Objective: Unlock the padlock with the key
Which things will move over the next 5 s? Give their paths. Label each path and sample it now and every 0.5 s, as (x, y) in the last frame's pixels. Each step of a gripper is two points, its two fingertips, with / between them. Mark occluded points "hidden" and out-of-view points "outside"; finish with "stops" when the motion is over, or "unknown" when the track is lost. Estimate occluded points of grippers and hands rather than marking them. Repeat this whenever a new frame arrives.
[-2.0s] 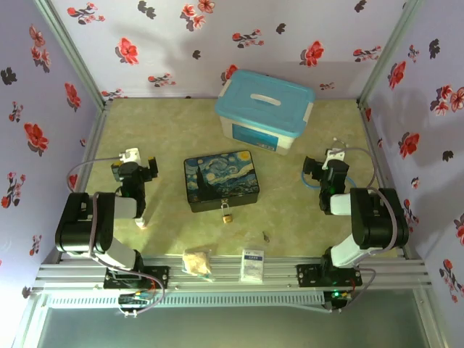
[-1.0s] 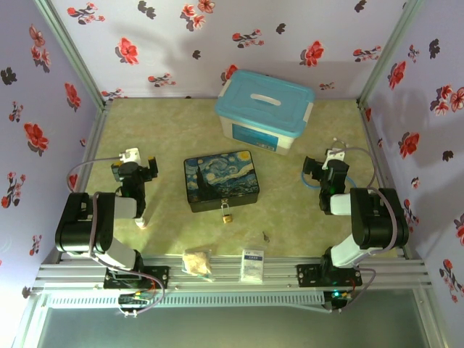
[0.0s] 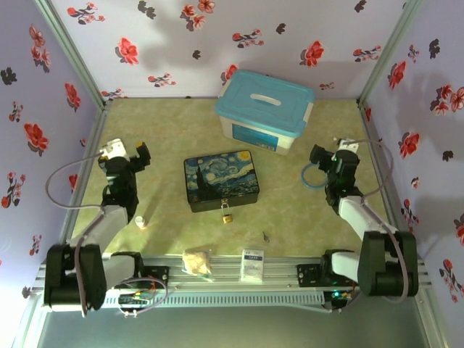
small metal key: (266, 236) (266, 236) (266, 236) (266, 236) hidden hidden hidden (254, 215) (249, 208) (248, 205) (243, 193)
robot's left gripper: (112, 152)/(138, 144) (156, 167)/(177, 161) (198, 189)/(221, 192) (213, 193)/(236, 198) (213, 193)/(236, 199) (212, 193)/(236, 198) (211, 194)/(235, 199) (225, 194)/(243, 201) (239, 195)/(251, 201) (249, 199)/(250, 199) (235, 183)/(235, 183)
robot's right gripper: (321, 147)/(345, 156) (299, 161)/(318, 172) (271, 203)/(285, 204) (266, 229)/(276, 228) (265, 240)/(272, 238) (267, 240)/(270, 239) (268, 237)/(268, 237) (257, 220)/(257, 220) (250, 207)/(250, 207) (249, 207)/(249, 207) (249, 185)/(263, 184)

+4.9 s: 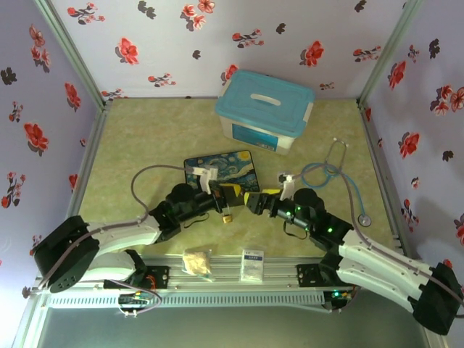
small metal key: (244, 195) (238, 184) (234, 177) (232, 174) (231, 174) (231, 174) (231, 174) (230, 177) (245, 184) (253, 189) (255, 192)
robot's left gripper: (240, 187)/(240, 187) (231, 176)/(231, 176) (232, 174)/(232, 174) (231, 171)/(231, 171) (230, 171)/(230, 171) (230, 171)/(230, 171) (230, 170)/(230, 170) (227, 169)/(230, 170) (216, 185)/(227, 185) (218, 209)/(232, 211) (219, 216)/(231, 216)
robot's right gripper: (247, 194)/(263, 192) (240, 177)/(245, 177) (237, 176)/(239, 175) (234, 173)/(234, 173) (233, 173)/(234, 173) (232, 174)/(232, 174) (232, 174)/(232, 174) (234, 177)/(234, 177) (250, 183)/(250, 183) (258, 189)/(258, 189) (259, 191)/(259, 191)

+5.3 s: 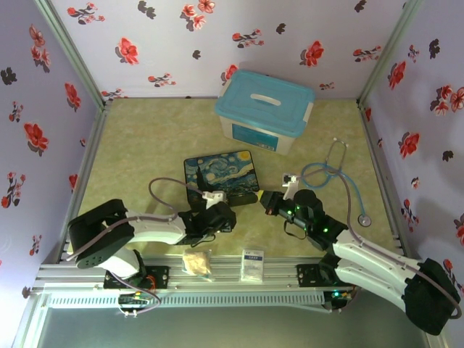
small metal key: (256, 194) (251, 200) (247, 206) (241, 205) (235, 204) (236, 199) (238, 196) (236, 194) stops
brass padlock: hidden hidden (212, 196) (217, 195) (222, 192) (223, 189) (223, 187) (223, 185) stops
Starry Night tin box: (221, 181) (215, 176) (209, 171) (211, 168) (213, 166) (213, 165) stops
robot's left gripper: (225, 216)/(233, 216) (227, 214)/(230, 214) (216, 200)/(218, 199) (222, 200)/(223, 199) (226, 194)/(227, 193) (227, 191)/(227, 189) (227, 189)/(227, 187) (228, 186)/(228, 185) stops
robot's right gripper: (260, 192)/(260, 192) (262, 198)/(262, 198) (251, 206)/(251, 206) (245, 204)/(245, 204) (240, 202)/(240, 202) (240, 198)/(240, 198) (243, 195)/(243, 195) stops

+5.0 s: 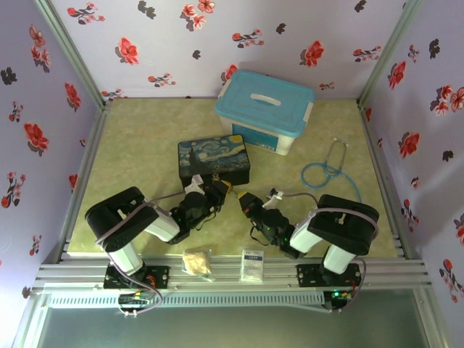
small metal key: (236, 193) (234, 193) (234, 194) (235, 195) (234, 195) (233, 193) (233, 193) (232, 194) (229, 195) stops
robot's left gripper: (229, 185)/(229, 183) (230, 184)/(230, 183) (229, 185)/(230, 183) (230, 189)/(230, 187) (230, 190)/(231, 189) (230, 189)/(231, 188) (230, 189)/(230, 187) (230, 192)/(230, 191) (229, 193)/(230, 191) stops
robot's right gripper: (241, 193)/(241, 193) (239, 193)/(239, 193) (239, 193)/(239, 193) (239, 195)/(239, 195) (240, 195)/(240, 195) (236, 193)/(236, 193) (235, 193)/(235, 193) (234, 195)/(237, 198) (242, 194)/(254, 191) (232, 211)/(239, 200) (230, 201)/(233, 197)

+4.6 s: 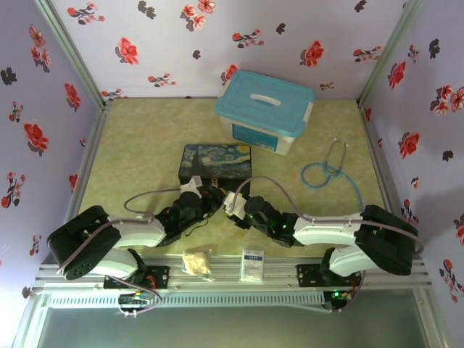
small metal key: (227, 195) (226, 193) (226, 193) (228, 196) (222, 207) hidden hidden hidden hidden hidden hidden
brass padlock: (220, 189) (220, 187) (220, 186) (222, 189) (216, 198) hidden hidden hidden hidden hidden hidden
robot's left gripper: (225, 194)/(227, 192) (226, 193)/(227, 192) (226, 192)/(227, 191) (226, 192)/(228, 190) (220, 202)/(221, 201) (214, 206)/(217, 204) (210, 206)/(214, 205) (208, 205)/(213, 205) (207, 205)/(212, 204) (204, 209)/(211, 210) (204, 212)/(216, 214)
robot's right gripper: (230, 208)/(236, 198) (230, 200)/(232, 197) (230, 199)/(230, 199) (230, 201)/(230, 201) (231, 209)/(236, 204) (241, 192)/(248, 190) (251, 192)/(256, 191) (254, 191)/(258, 190) (254, 193)/(258, 192) stops

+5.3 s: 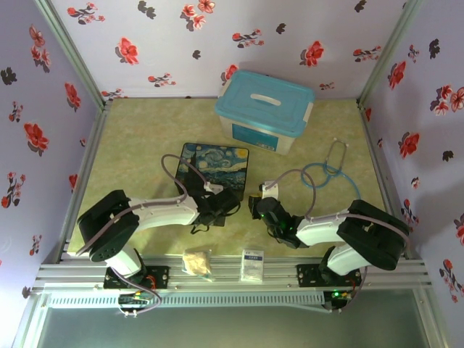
robot's left gripper: (207, 213)/(218, 215) (202, 204)/(224, 205) (179, 193)/(201, 186) (179, 197)/(200, 190) (179, 198)/(201, 190) (179, 197)/(200, 190) (179, 197)/(200, 190) (178, 197)/(199, 189) (173, 184)/(195, 176) (175, 171)/(197, 167) (171, 169)/(195, 164)
robot's right gripper: (253, 195)/(258, 194) (243, 196)/(257, 193) (216, 202)/(229, 197) (210, 206)/(219, 202) (205, 207)/(216, 203) (204, 207)/(213, 205) (207, 206)/(210, 205) (210, 204)/(210, 204) (214, 200)/(214, 200) (217, 199)/(220, 200) (205, 208)/(217, 207)

